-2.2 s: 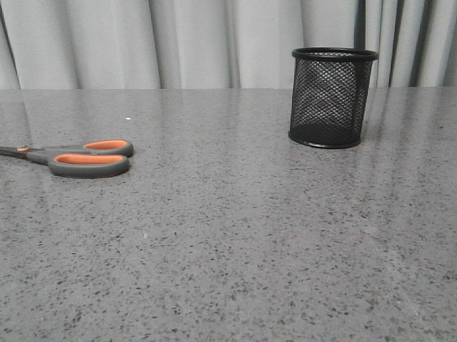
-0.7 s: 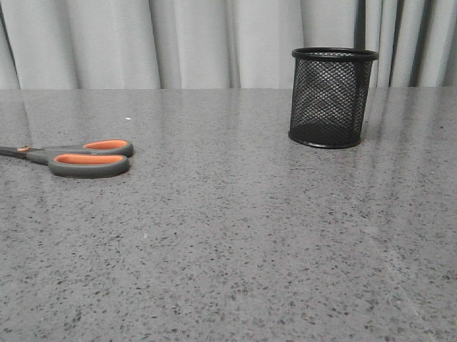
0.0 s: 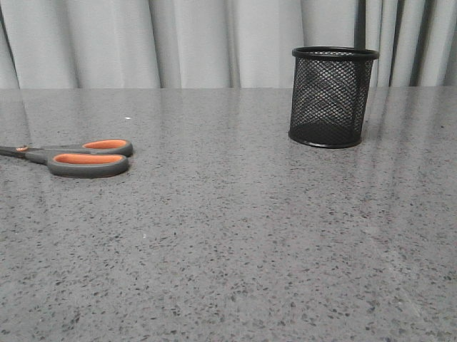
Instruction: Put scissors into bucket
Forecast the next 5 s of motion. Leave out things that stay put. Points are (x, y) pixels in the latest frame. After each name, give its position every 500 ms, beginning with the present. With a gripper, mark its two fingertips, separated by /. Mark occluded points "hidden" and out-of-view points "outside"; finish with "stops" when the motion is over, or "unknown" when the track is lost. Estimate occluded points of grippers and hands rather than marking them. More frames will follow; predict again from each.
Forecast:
grey and orange scissors: (67, 157) (67, 157) (67, 157) (67, 157) (67, 157) (67, 157) (67, 157) (67, 157) (68, 157) (69, 157) (74, 16)
robot's left gripper: outside outside outside outside outside (18, 121)/outside (29, 148)/(5, 165) (46, 148)/(18, 166) (44, 157)/(17, 173) (32, 153)/(19, 160) outside

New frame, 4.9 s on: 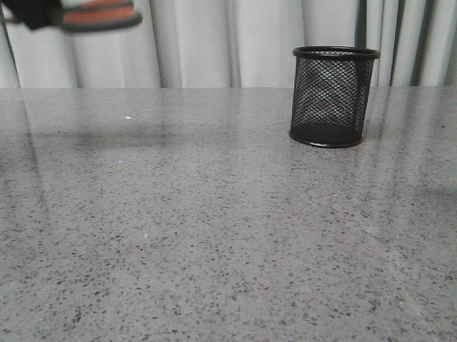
grey and orange scissors: (74, 16) hidden hidden hidden hidden hidden hidden (369, 16) (361, 38) (364, 43) (371, 47)
robot's left gripper: (36, 21)/(27, 28) outside outside outside outside outside outside outside stops

